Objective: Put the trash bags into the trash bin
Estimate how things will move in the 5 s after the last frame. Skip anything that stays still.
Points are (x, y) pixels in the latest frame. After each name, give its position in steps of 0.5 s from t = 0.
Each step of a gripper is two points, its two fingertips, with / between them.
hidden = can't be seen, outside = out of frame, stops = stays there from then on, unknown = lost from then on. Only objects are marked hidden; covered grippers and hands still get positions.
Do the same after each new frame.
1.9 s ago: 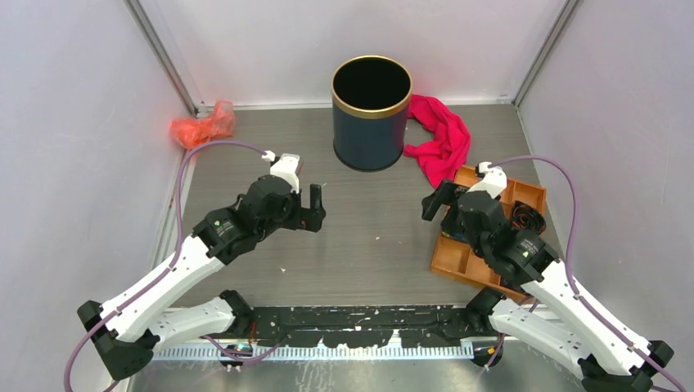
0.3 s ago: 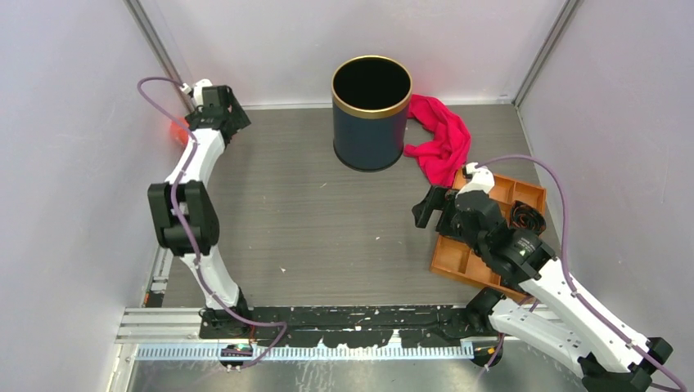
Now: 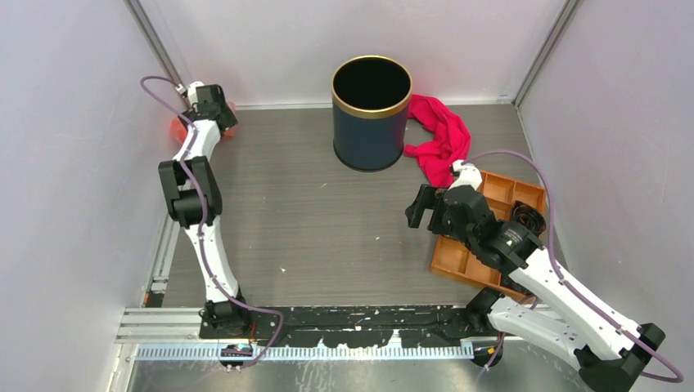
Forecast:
translucent red plastic trash bag: (203, 127) (203, 125) (207, 122) (241, 135) (287, 174) (342, 232) (344, 242) (342, 237) (349, 225) (392, 177) (384, 186)
robot's left gripper: (201, 137)/(226, 123) (192, 132)/(216, 121) (205, 128)/(214, 124) (235, 142)/(235, 141) (281, 177)/(282, 177) (332, 234)/(345, 233) (318, 229)/(338, 228) (297, 228)/(320, 225) (319, 207)/(320, 207) (333, 168)/(348, 165) (339, 197)/(353, 200)
robot's right gripper: (408, 211)/(440, 215) (399, 216)/(431, 217) (392, 219)/(424, 220) (400, 216)/(433, 217) (406, 212)/(438, 216) (390, 225)/(420, 228) (386, 238)/(412, 240) (372, 243)/(394, 247) (386, 216)/(387, 216) (445, 170)/(446, 170) (385, 192)/(386, 192)

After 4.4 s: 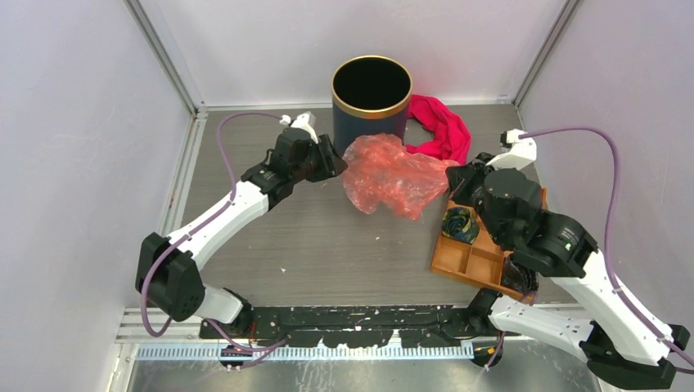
translucent red plastic trash bag: (393, 177) (385, 185) (378, 193) (372, 200) (368, 200) (361, 192) (362, 192) (363, 190) (365, 190) (369, 191) (374, 192)
robot's left gripper: (333, 168)/(346, 165) (336, 191)/(349, 193) (348, 216)/(367, 222) (351, 215)/(373, 220) (357, 212)/(357, 212) (345, 203)/(346, 203) (349, 203)/(349, 203) (346, 201)/(347, 201) (331, 174)/(332, 174) (338, 182)/(350, 177) (338, 210)/(355, 206)
robot's right gripper: (446, 169)/(447, 169) (388, 193)/(389, 193) (362, 180)/(363, 181) (362, 175)/(363, 175) (358, 176)/(370, 180) (371, 190)/(401, 191) (356, 201)/(374, 201) (364, 200)/(368, 200) (404, 182)/(404, 182) (403, 187)/(403, 187) (390, 195)/(391, 195)

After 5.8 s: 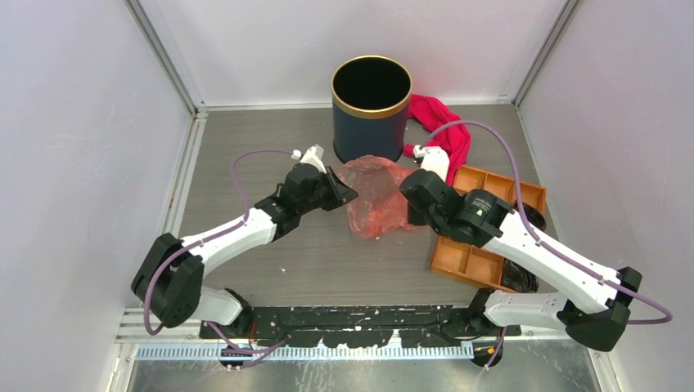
translucent red plastic trash bag: (378, 196) (374, 201) (374, 169) (374, 133) (365, 170) (344, 238) (351, 182) (418, 101) (362, 173) (346, 246) (355, 188)
robot's left gripper: (355, 193)/(356, 193) (338, 186)/(338, 186) (337, 192)/(337, 192) (347, 132)/(348, 132) (335, 175)/(336, 175) (315, 219)/(316, 219) (332, 110)/(333, 110) (338, 26)/(338, 26) (340, 237)/(340, 238) (311, 197)/(312, 197) (330, 135)/(331, 135)
robot's right gripper: (412, 206)/(413, 206) (419, 210)/(442, 211) (391, 219)/(415, 220) (403, 155)/(403, 155) (378, 196)/(378, 196) (391, 219)/(392, 219) (416, 126)/(417, 126) (515, 68)/(515, 68) (389, 255)/(390, 254) (406, 190)/(406, 190) (429, 170)/(429, 170)

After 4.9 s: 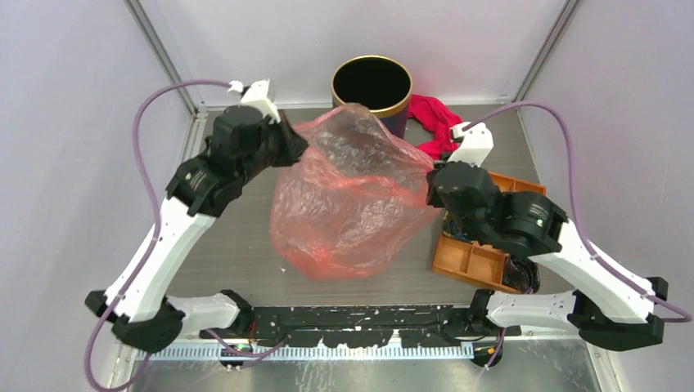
translucent red plastic trash bag: (350, 197) (372, 160) (359, 149) (348, 175) (299, 182) (267, 187) (260, 204) (269, 207) (277, 195) (254, 169) (228, 166)
robot's left gripper: (307, 143)/(308, 142) (336, 143)/(337, 143) (310, 150)/(310, 150) (302, 142)/(303, 142) (266, 133)/(266, 133) (244, 151)/(245, 151) (245, 163)/(246, 163) (246, 164)/(247, 164) (240, 160)/(241, 160) (195, 132)/(196, 132) (184, 121)/(185, 121)
robot's right gripper: (431, 174)/(431, 174) (401, 172)/(440, 165) (371, 156)/(411, 138) (390, 166)/(430, 156) (368, 134)/(407, 127) (343, 98)/(376, 87) (331, 112)/(358, 97) (337, 119)/(353, 108) (341, 120)/(352, 111) (340, 121)/(351, 112) (341, 128)/(347, 123)

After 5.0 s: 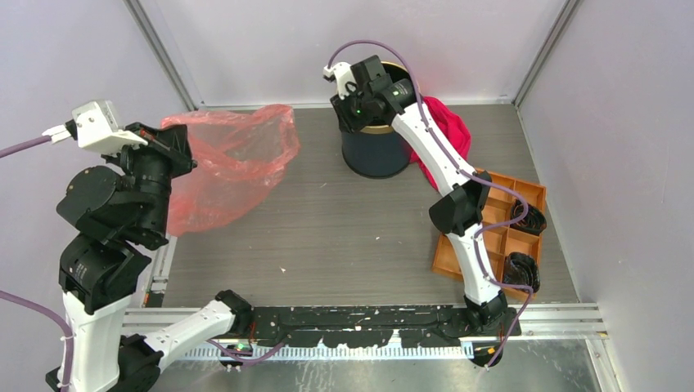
translucent red plastic trash bag: (226, 166) (226, 171) (231, 173) (235, 169) (239, 165) (242, 159) (247, 149) (263, 142) (281, 133) (282, 123) (287, 121)
dark blue trash bin with gold rim: (375, 119) (374, 130) (366, 147) (356, 169) (356, 177) stops
robot's left gripper: (184, 120)/(185, 120) (188, 122)/(188, 122) (192, 122)/(193, 121) (190, 121)/(191, 121) (196, 116)/(197, 116) (205, 97)/(206, 97) (224, 75)/(225, 74) (249, 60)/(250, 60) (266, 59)/(267, 59) (269, 52)/(269, 52) (272, 49)/(273, 49)
robot's right gripper: (340, 131)/(346, 126) (340, 135)/(343, 133) (334, 156)/(337, 154) (324, 194)/(332, 190) (309, 197)/(334, 186) (323, 163)/(353, 159) (328, 142)/(351, 155) (354, 123)/(364, 142) (357, 123)/(365, 145) (368, 125)/(372, 132) (363, 117)/(381, 132)

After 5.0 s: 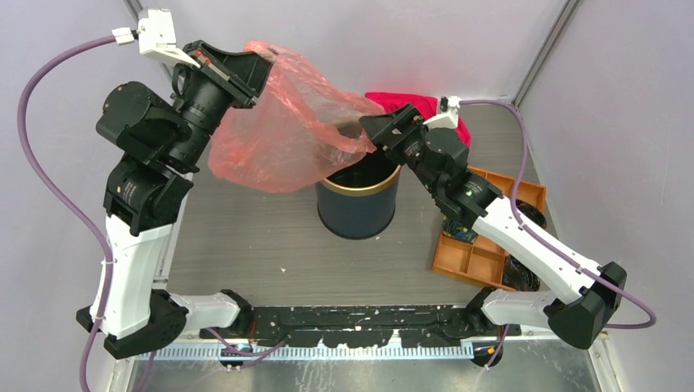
translucent red plastic trash bag: (287, 121) (293, 123) (307, 121) (358, 108) (370, 108) (383, 110) (365, 108) (362, 107) (370, 105) stops
robot's left gripper: (273, 49)/(273, 49) (276, 49)/(277, 49) (288, 45)/(289, 44) (316, 39)/(317, 38) (337, 42)/(337, 41) (349, 48)/(349, 48) (308, 49)/(308, 49) (331, 57)/(331, 57) (337, 62)/(337, 61) (331, 57)/(332, 57) (332, 58)/(332, 58)
robot's right gripper: (364, 118)/(382, 134) (372, 119)/(382, 128) (395, 109)/(395, 109) (437, 80)/(438, 81) (452, 75)/(452, 75) (458, 77)/(459, 77) (404, 74)/(404, 74) (417, 66)/(417, 66) (416, 74)/(446, 81) (386, 164)/(414, 148) (362, 175)/(377, 166)

